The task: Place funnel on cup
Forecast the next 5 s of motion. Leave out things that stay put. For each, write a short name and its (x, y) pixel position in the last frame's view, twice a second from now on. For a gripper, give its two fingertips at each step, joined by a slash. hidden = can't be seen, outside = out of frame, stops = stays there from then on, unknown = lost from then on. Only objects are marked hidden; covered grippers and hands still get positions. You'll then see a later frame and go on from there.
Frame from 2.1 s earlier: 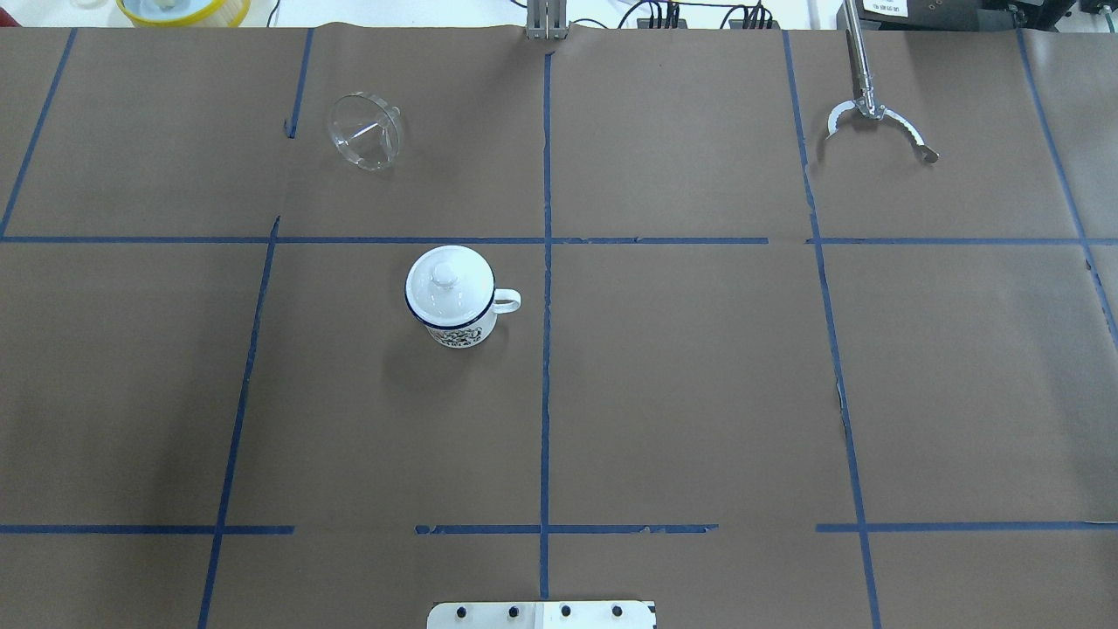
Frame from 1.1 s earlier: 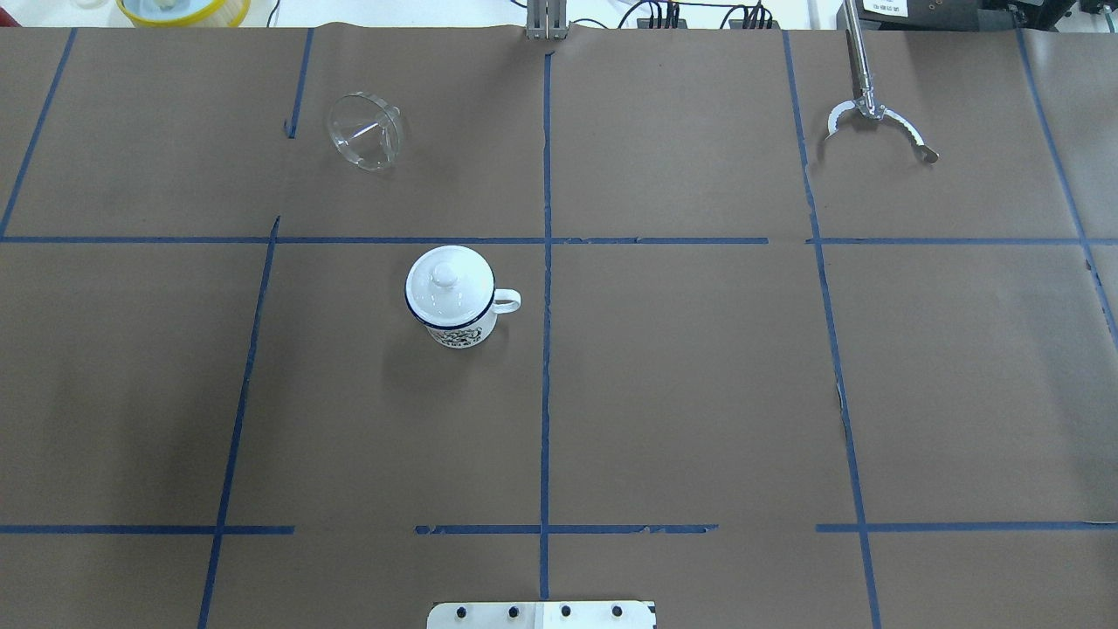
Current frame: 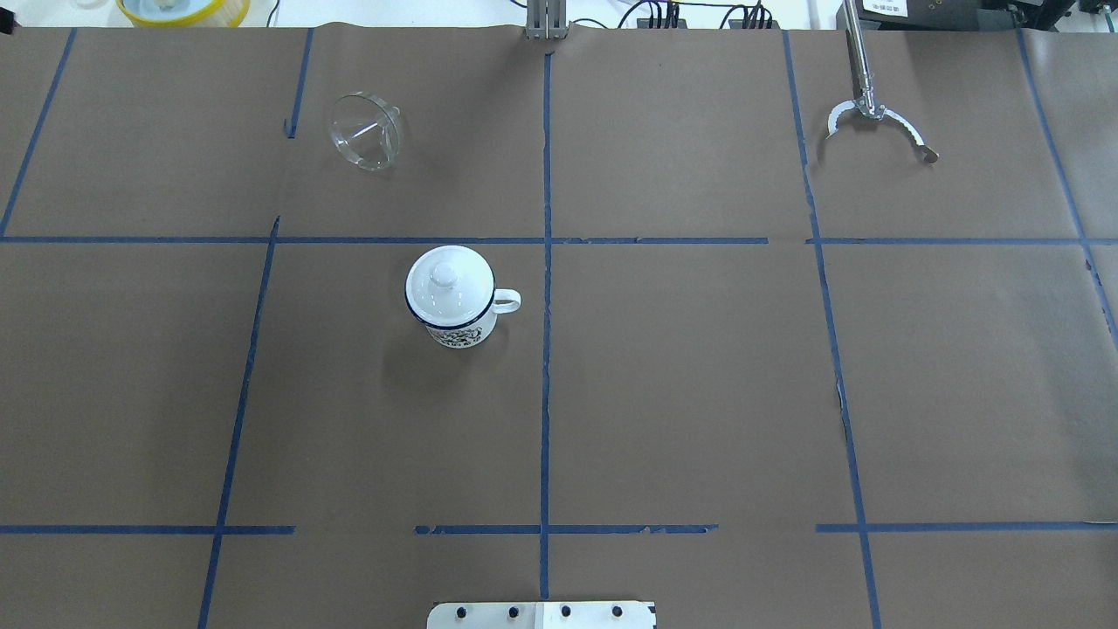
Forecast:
white enamel lid: (449, 285) (449, 285) (449, 285) (449, 285) (449, 285) (449, 285) (442, 285) (423, 286) (405, 286) (386, 302) (366, 356)
robot's left gripper: outside/(23, 29) (226, 103)/(300, 101) (365, 207)/(443, 196) (402, 261)/(472, 249) (418, 270)/(479, 261) (417, 273)/(470, 265) (420, 273)/(467, 266) (433, 271)/(459, 267) (428, 263)/(456, 259) (346, 277)/(376, 277) (326, 340)/(354, 341)

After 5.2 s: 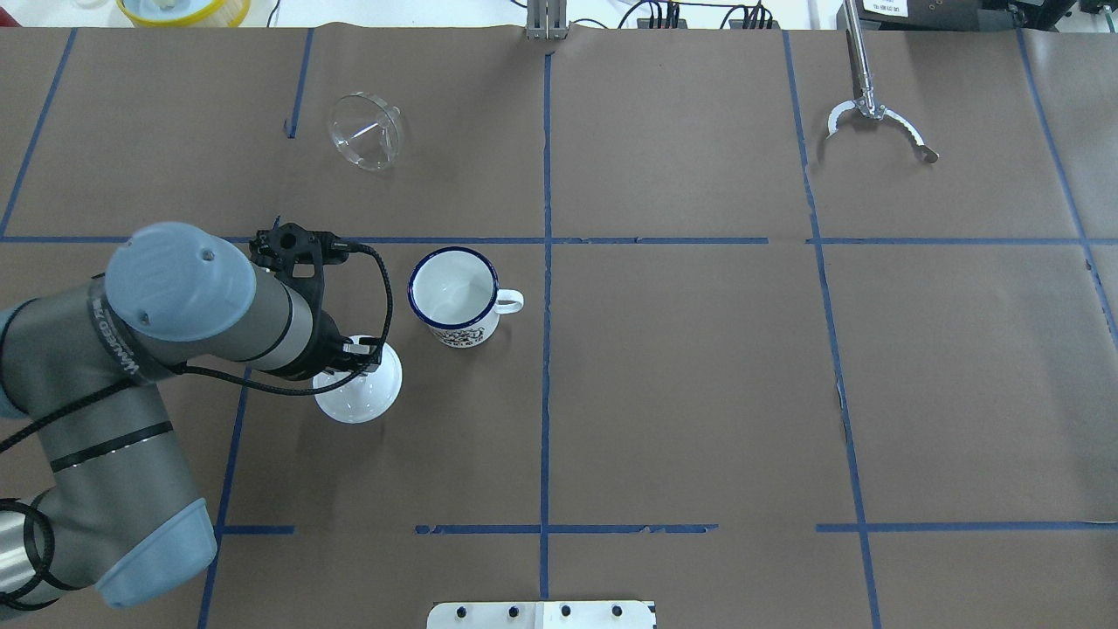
white enamel lid: (358, 379) (365, 392) (370, 400) stops
clear glass funnel: (365, 131) (365, 131) (365, 131) (365, 131) (365, 131) (365, 131) (365, 131) (365, 131) (366, 132) (372, 126) (381, 110)
robot's left gripper: (336, 364)/(363, 365) (348, 387)/(373, 388) (349, 388)/(375, 389) (322, 345)/(392, 344) (315, 215)/(378, 185) (332, 171)/(368, 119) (341, 139)/(362, 88) (355, 125)/(367, 82) (359, 109)/(366, 85) (365, 98)/(367, 89) (391, 63)/(392, 61)

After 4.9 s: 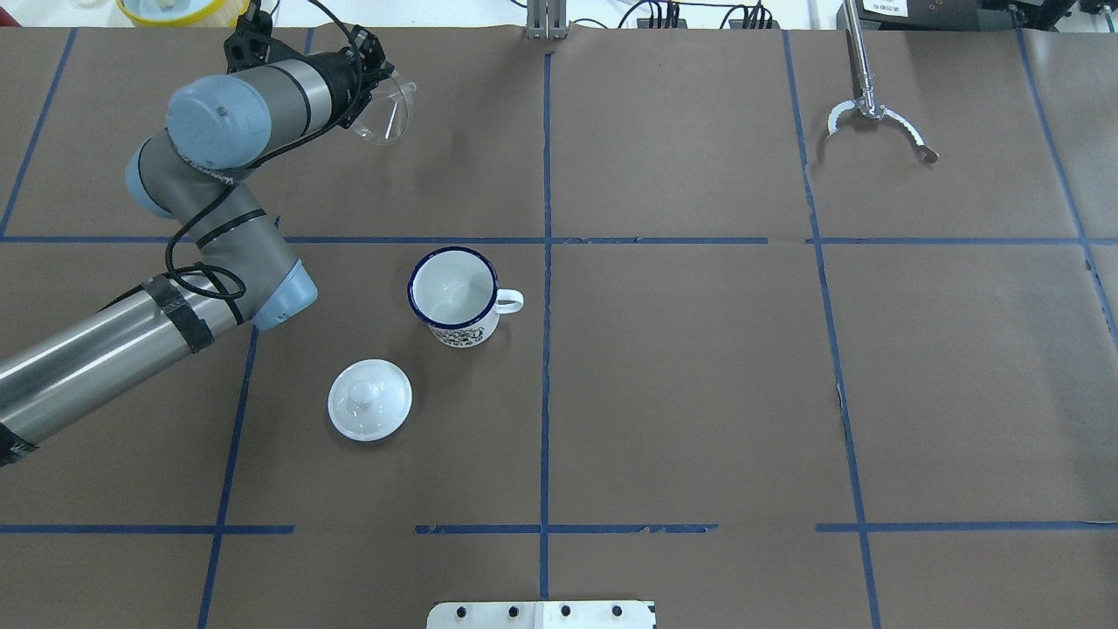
clear glass funnel: (381, 107) (385, 131) (390, 156) (414, 226) (437, 269) (446, 281) stops
robot's left gripper: (385, 70)/(386, 68) (419, 66)/(421, 64) (426, 107)/(429, 106) (457, 201)/(460, 199) (471, 248)/(474, 247) (479, 265)/(482, 264) (489, 272)/(492, 272) (479, 277)/(500, 271) (448, 266)/(519, 250) (290, 170)/(372, 173) outside/(61, 110)

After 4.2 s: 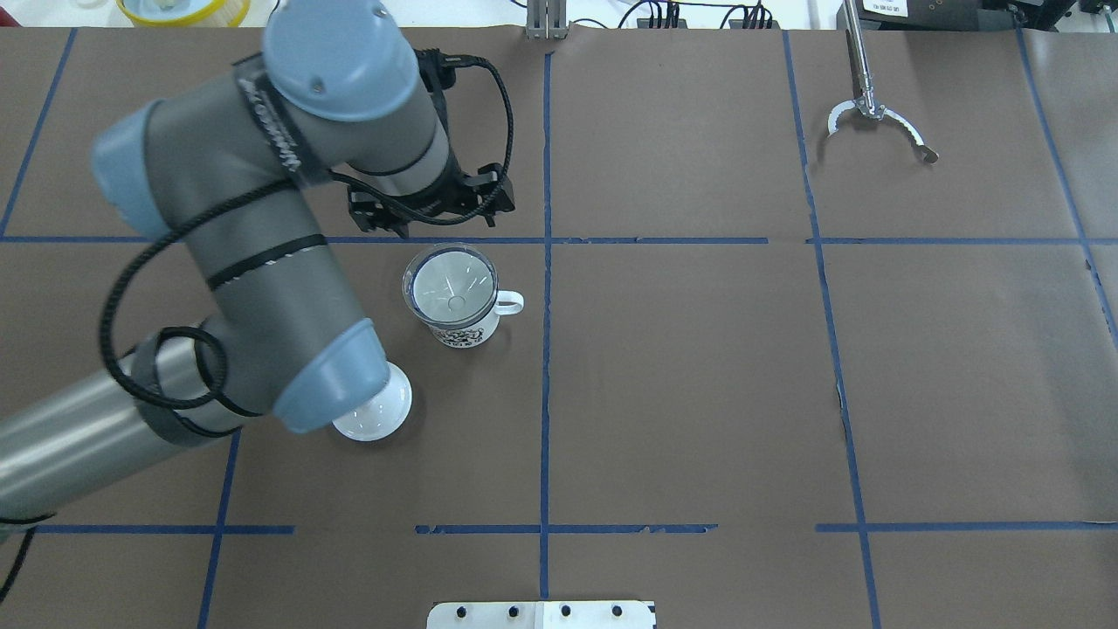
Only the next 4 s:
robot's left gripper: (403, 227)/(481, 217) (164, 122)/(246, 138) outside outside outside stops

